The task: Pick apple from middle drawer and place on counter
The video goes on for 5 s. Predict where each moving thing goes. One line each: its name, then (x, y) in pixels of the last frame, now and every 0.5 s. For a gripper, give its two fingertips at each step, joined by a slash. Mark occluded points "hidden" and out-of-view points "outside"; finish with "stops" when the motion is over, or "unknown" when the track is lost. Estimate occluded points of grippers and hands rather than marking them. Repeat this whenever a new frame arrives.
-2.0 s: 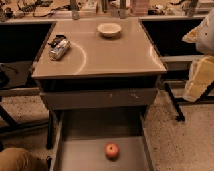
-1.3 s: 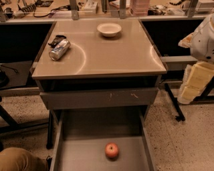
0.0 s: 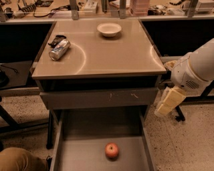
robot gripper with yellow padded fingers: (158, 115)/(165, 65) (145, 127)/(151, 80) (136, 137)/(142, 93) (130, 144)/(137, 103) (127, 145)/(134, 106) (123, 150)/(130, 114) (119, 154)/(127, 120) (114, 160)/(121, 127) (109, 166)/(116, 134) (106, 168)/(115, 136) (103, 169)/(113, 137)

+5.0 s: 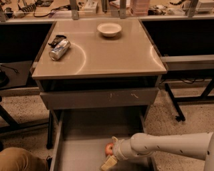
red apple: (112, 150) (112, 150) (111, 149) (109, 152) (109, 149) (108, 144) (108, 140) (107, 132) (105, 120) (104, 109) (105, 96)
robot gripper with yellow padded fingers: (103, 169)/(113, 137) (103, 167)/(114, 139) (103, 164)/(115, 141) (104, 160)/(112, 144) (104, 157)/(110, 141) (103, 153)/(108, 136) (103, 149)/(107, 131) (101, 141)/(106, 122) (98, 130)/(103, 110) (97, 119)/(102, 98) (98, 106)/(103, 85)

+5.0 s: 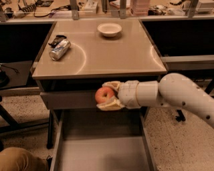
red apple: (105, 96) (109, 77) (111, 65) (111, 58) (110, 55) (110, 56) (109, 56) (107, 56) stops
robot gripper with yellow padded fingers: (98, 106)/(103, 85) (102, 86)/(108, 66) (104, 74)/(110, 55) (104, 67)/(110, 47) (104, 64)/(110, 46) (103, 63)/(109, 47) (102, 63)/(108, 48) (100, 62)/(107, 48) (99, 61)/(107, 49) stops

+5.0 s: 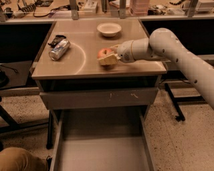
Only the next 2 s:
robot gripper with yellow padded fingers: (99, 61)/(107, 49) (99, 61)/(107, 49) (99, 62)/(108, 48) (98, 67)/(115, 43) (100, 63)/(119, 37)

